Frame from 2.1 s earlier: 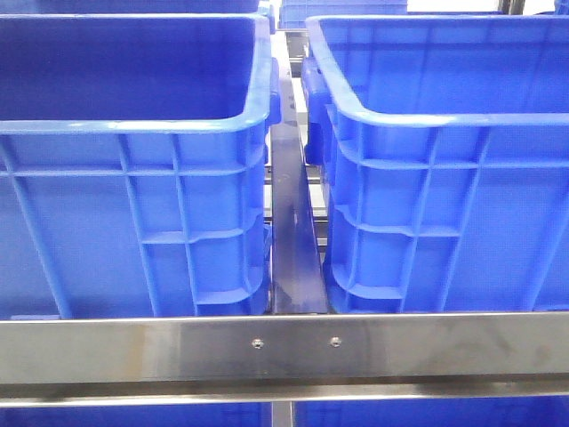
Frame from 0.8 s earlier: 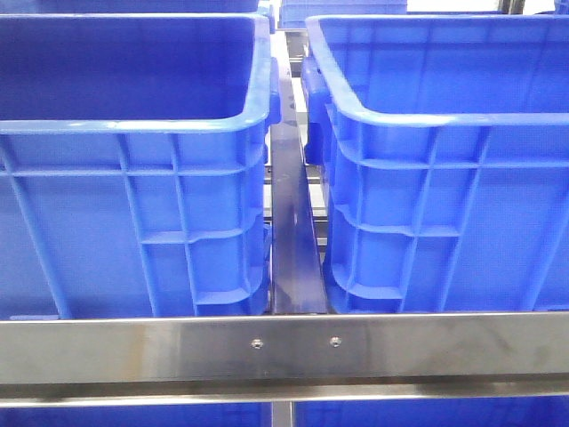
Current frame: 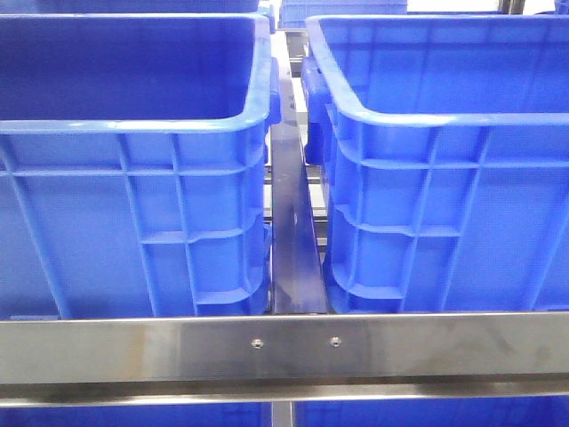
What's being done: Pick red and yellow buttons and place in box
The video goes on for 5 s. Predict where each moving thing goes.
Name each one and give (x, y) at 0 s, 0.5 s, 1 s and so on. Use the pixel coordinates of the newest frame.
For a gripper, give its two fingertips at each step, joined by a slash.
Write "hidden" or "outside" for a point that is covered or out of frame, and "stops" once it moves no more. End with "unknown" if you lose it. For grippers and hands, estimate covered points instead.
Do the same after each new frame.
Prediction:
left gripper: outside outside outside outside (0, 102)/(31, 93) (0, 150)/(39, 141) (0, 176)/(45, 169) (0, 176)/(27, 172) (51, 126)/(73, 127) (115, 63)/(131, 71) (197, 21)/(210, 34)

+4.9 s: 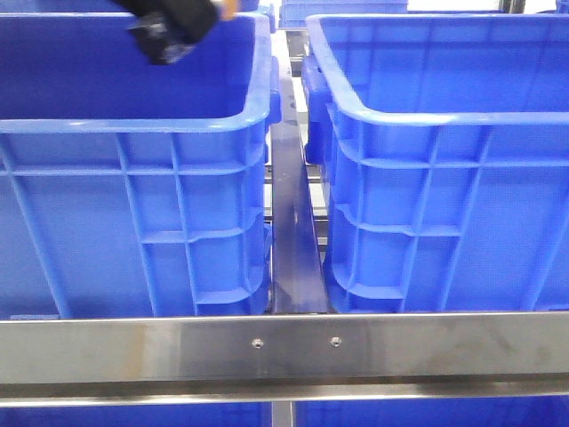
yellow push button: (181, 28) (225, 30) (269, 33) (278, 34) stops
left gripper: (188, 21)/(202, 34) (235, 21)/(248, 33) (281, 20)/(293, 32) (290, 20)/(301, 32) stops
right gripper: outside outside outside outside outside outside outside outside outside (355, 0)/(354, 40) (341, 0)/(341, 24)

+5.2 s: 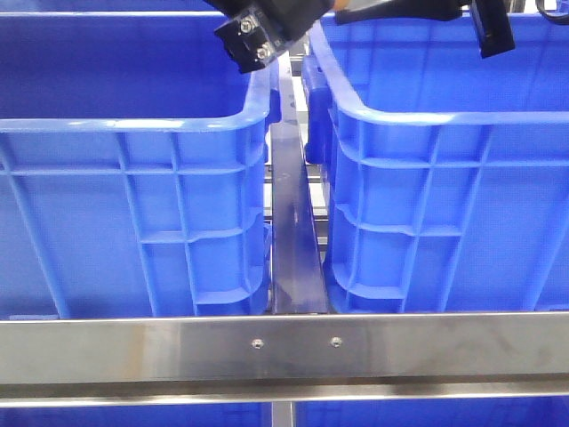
yellow push button: (281, 30) (277, 32) (335, 12) (440, 3) (495, 19) (486, 64) (475, 93) (463, 122) (466, 139) hidden hidden
left gripper: (292, 16)/(303, 28) (276, 11)/(322, 18) (244, 0)/(283, 19) (231, 0)/(268, 1) (231, 0)/(268, 1) (231, 0)/(268, 1) outside outside outside outside outside
right gripper: (336, 0)/(336, 19) (333, 0)/(333, 20) (360, 0)/(363, 11) outside outside (486, 20)/(500, 30) (468, 52)/(490, 58) (451, 83)/(480, 85) (441, 84)/(487, 84) (475, 41)/(521, 36) outside

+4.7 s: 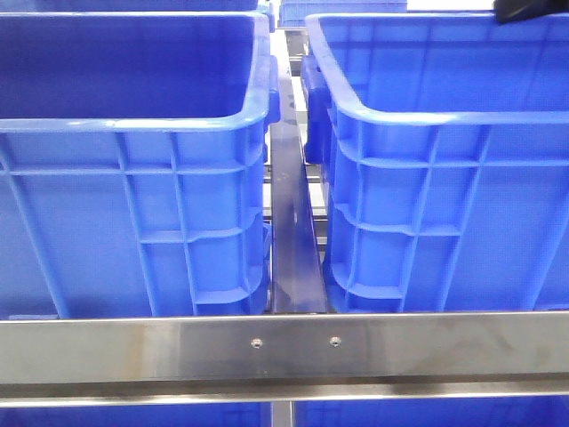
red push button: hidden hidden hidden hidden hidden hidden hidden (100, 110) (160, 31) (248, 2) (289, 0)
left gripper: outside outside (160, 0)/(233, 4) (44, 54)/(145, 44) (25, 123)/(128, 114) (39, 168)/(138, 159) (78, 173)/(116, 167) (74, 125)/(118, 122) (143, 41)/(162, 50) (234, 6)/(247, 18) (275, 2)/(288, 14)

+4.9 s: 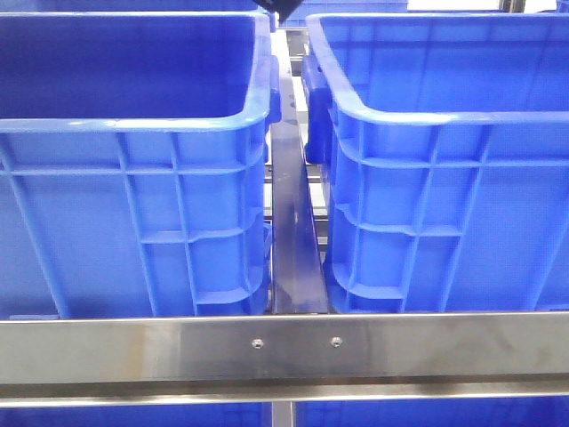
red push button: (289, 0) (289, 0) (289, 0) (289, 0) (292, 0) hidden hidden (501, 124) (505, 126) (511, 130) hidden
left gripper: (275, 2)/(288, 13) (275, 2)/(288, 14) (275, 2)/(288, 14) (274, 1)/(289, 12) (264, 0)/(286, 8) (233, 0)/(266, 17) stops
right gripper: outside outside outside (329, 0)/(329, 0) (329, 0)/(329, 0) outside outside (469, 102)/(496, 109) (470, 105)/(503, 110) (472, 108)/(515, 113) (483, 76)/(525, 83)

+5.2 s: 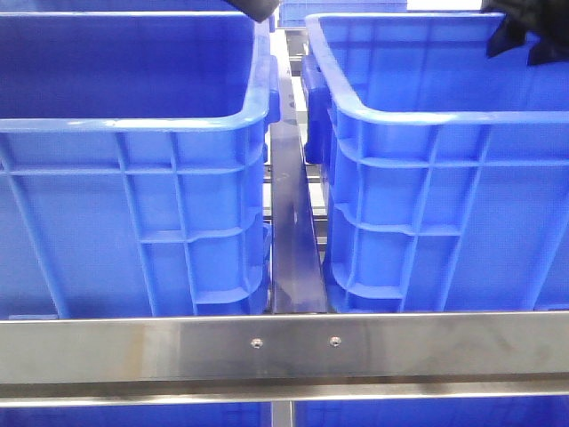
left gripper: (233, 0)/(265, 17) outside outside (0, 0)/(37, 21) outside outside outside outside outside outside outside

